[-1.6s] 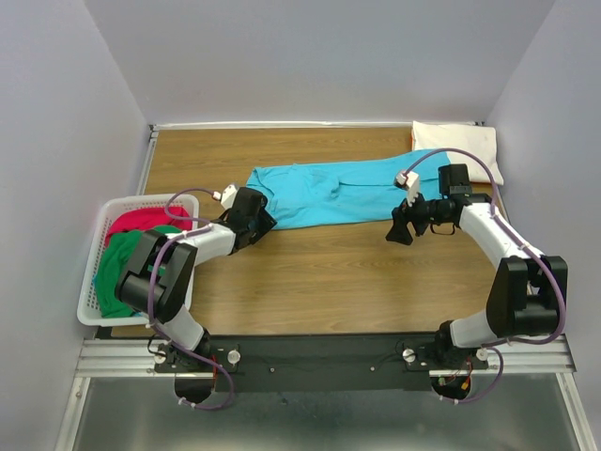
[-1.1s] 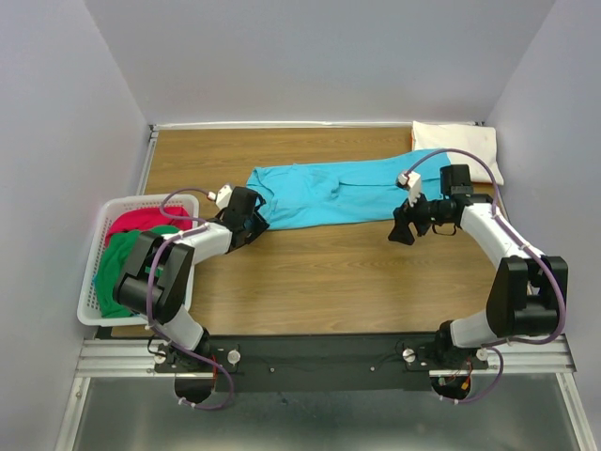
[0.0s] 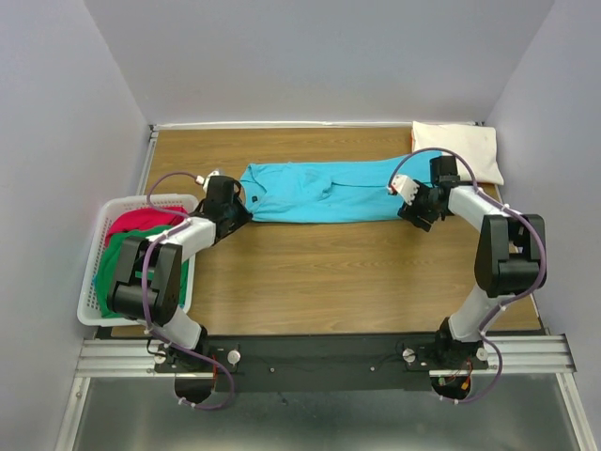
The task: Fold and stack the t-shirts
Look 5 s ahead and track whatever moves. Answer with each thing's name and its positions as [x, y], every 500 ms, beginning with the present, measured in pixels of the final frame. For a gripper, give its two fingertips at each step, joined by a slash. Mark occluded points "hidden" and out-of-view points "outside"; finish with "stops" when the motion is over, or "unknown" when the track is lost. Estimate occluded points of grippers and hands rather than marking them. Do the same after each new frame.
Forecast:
turquoise t-shirt: [340, 190] [339, 189] [338, 195] [336, 228] [333, 241] [315, 228] [315, 228] [315, 228] [321, 229] [353, 228] [353, 228]
robot's left gripper: [250, 215]/[250, 215] [247, 208]/[247, 208] [241, 203]/[241, 203] [239, 191]/[239, 191] [240, 180]/[240, 180] [221, 156]/[230, 152] [198, 152]/[218, 148] [211, 184]/[229, 181] [223, 189]/[240, 190] [285, 208]/[298, 218] [329, 269]/[339, 287]
robot's right gripper: [416, 225]/[424, 207] [418, 217]/[419, 214] [413, 239]/[413, 239] [386, 290]/[386, 290] [340, 291]/[338, 280] [327, 174]/[336, 166] [307, 168]/[319, 168] [310, 171]/[316, 171] [326, 174]/[326, 174] [375, 180]/[387, 182] [383, 247]/[389, 224]

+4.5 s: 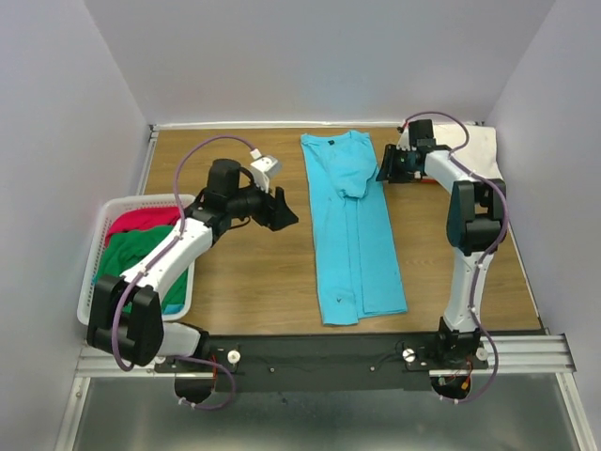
robot's left gripper: [285, 209]/[298, 218] [329, 269]/[339, 287] [318, 273]/[336, 296] [303, 221]/[323, 249] [305, 256]/[311, 289] [312, 265]/[313, 299] [324, 266]/[324, 300] [334, 272]/[332, 306] [341, 303]/[336, 323] [350, 308]/[343, 328] [348, 309]/[345, 318]
robot's right gripper: [375, 180]/[387, 182] [383, 248]/[389, 224] [390, 308]/[382, 279] [389, 323]/[378, 295] [387, 324]/[375, 298] [382, 324]/[372, 301] [380, 307]/[379, 304] [378, 301]/[378, 301] stops

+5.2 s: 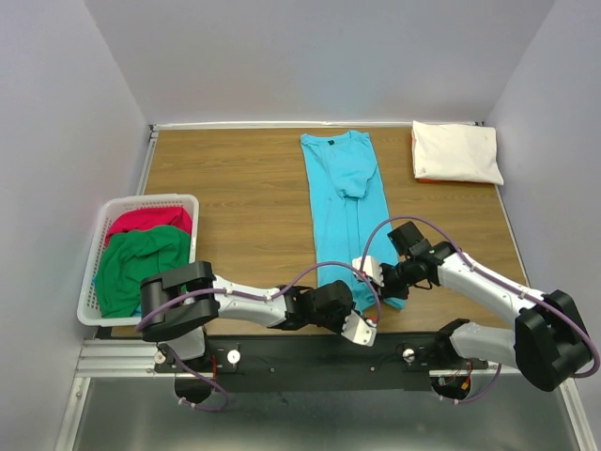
turquoise t-shirt: [353, 224] [351, 215] [350, 200] [348, 190] [347, 188] [347, 188] [347, 188] [346, 187] [346, 186] [348, 194] [357, 218]
robot's left gripper: [345, 313]/[345, 313] [338, 293]/[338, 293] [332, 216]/[332, 216] [327, 189]/[327, 189] [325, 182]/[325, 182] [303, 148]/[312, 168] [333, 228]/[331, 247] [330, 229]/[329, 242] [325, 225]/[324, 238] [325, 234]/[325, 234] [335, 280]/[335, 280]
robot's right gripper: [378, 296]/[378, 296] [375, 278]/[375, 278] [371, 222]/[371, 222] [364, 186]/[364, 186] [361, 181]/[362, 180] [370, 172]/[384, 155] [378, 241]/[378, 219] [378, 243]/[379, 224] [376, 234]/[377, 226] [377, 233]/[377, 233] [395, 275]/[395, 275]

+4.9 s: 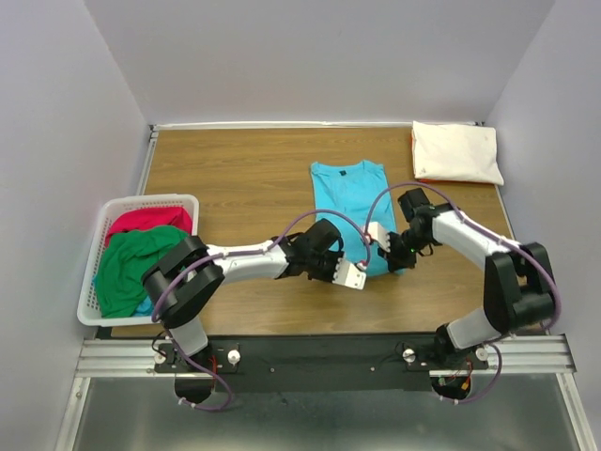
turquoise t-shirt: [355, 219] [361, 216] [364, 207] [364, 194] [365, 184] [365, 179] [362, 179] [362, 182] [367, 216] [368, 223] [366, 210]
robot's left gripper: [334, 271]/[334, 271] [339, 253]/[339, 253] [340, 193]/[340, 193] [336, 174]/[336, 174] [339, 157]/[339, 157] [340, 153]/[340, 153] [332, 168]/[332, 168] [332, 194]/[332, 194] [340, 237]/[340, 237] [341, 217]/[341, 217] [342, 181]/[342, 181]
robot's right gripper: [389, 269]/[389, 269] [395, 248]/[395, 248] [396, 188]/[396, 188] [389, 175]/[389, 175] [388, 157]/[388, 157] [392, 153]/[392, 153] [388, 165]/[388, 165] [394, 194]/[394, 194] [407, 237]/[407, 237] [407, 215]/[407, 215] [404, 186]/[404, 186]

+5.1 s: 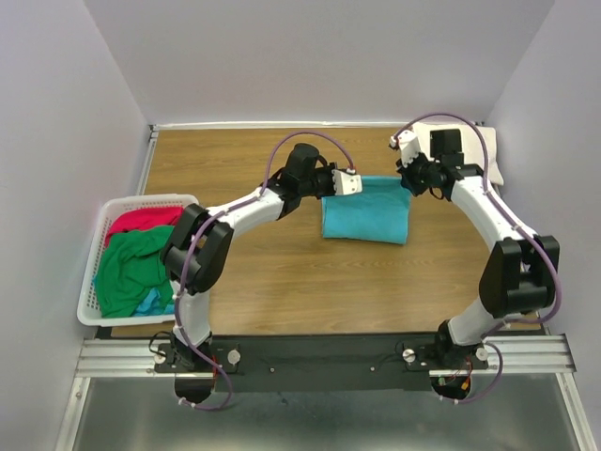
turquoise t-shirt: [366, 209] [362, 205] [358, 204] [354, 204] [354, 204] [354, 204] [354, 204] [353, 204] [353, 205] [363, 197] [395, 170]
robot's left gripper: [341, 178]/[341, 178] [336, 181]/[336, 181] [332, 182]/[332, 182] [316, 183]/[322, 191] [271, 144]/[295, 157] [292, 207]/[309, 208] [305, 206]/[319, 201] [316, 199]/[320, 197] [318, 205]/[318, 205] [282, 182]/[300, 179] [234, 165]/[262, 169]
robot's right gripper: [403, 183]/[403, 183] [396, 178]/[396, 178] [387, 173]/[387, 173] [376, 171]/[384, 165] [371, 175]/[391, 168] [364, 187]/[381, 183] [361, 189]/[377, 186] [355, 190]/[370, 188] [359, 191]/[359, 191] [375, 182]/[375, 182] [403, 147]/[403, 147]

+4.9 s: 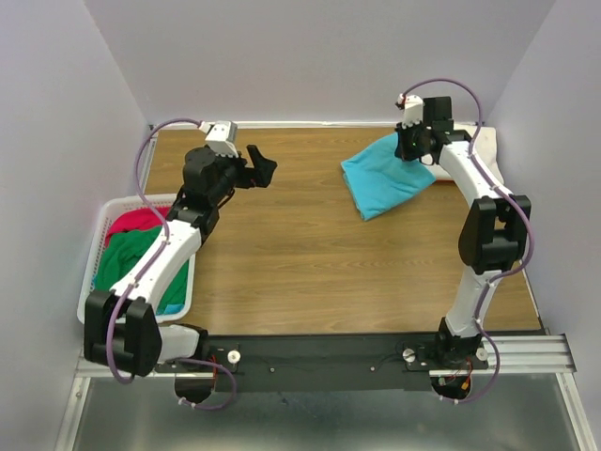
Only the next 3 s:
turquoise t-shirt: [387, 177] [404, 153] [417, 131] [436, 141] [445, 151] stops
robot's left gripper: [247, 160]/[273, 162] [225, 181]/[254, 186] [224, 182]/[254, 188] [224, 183]/[254, 188] [224, 184]/[253, 189] [200, 176]/[233, 178] [191, 180]/[225, 181]
robot's right gripper: [397, 153]/[397, 153] [418, 120]/[418, 120] [429, 104]/[429, 104] [447, 113]/[447, 113] [459, 133]/[489, 124] [437, 136]/[468, 129] [457, 160]/[492, 166]

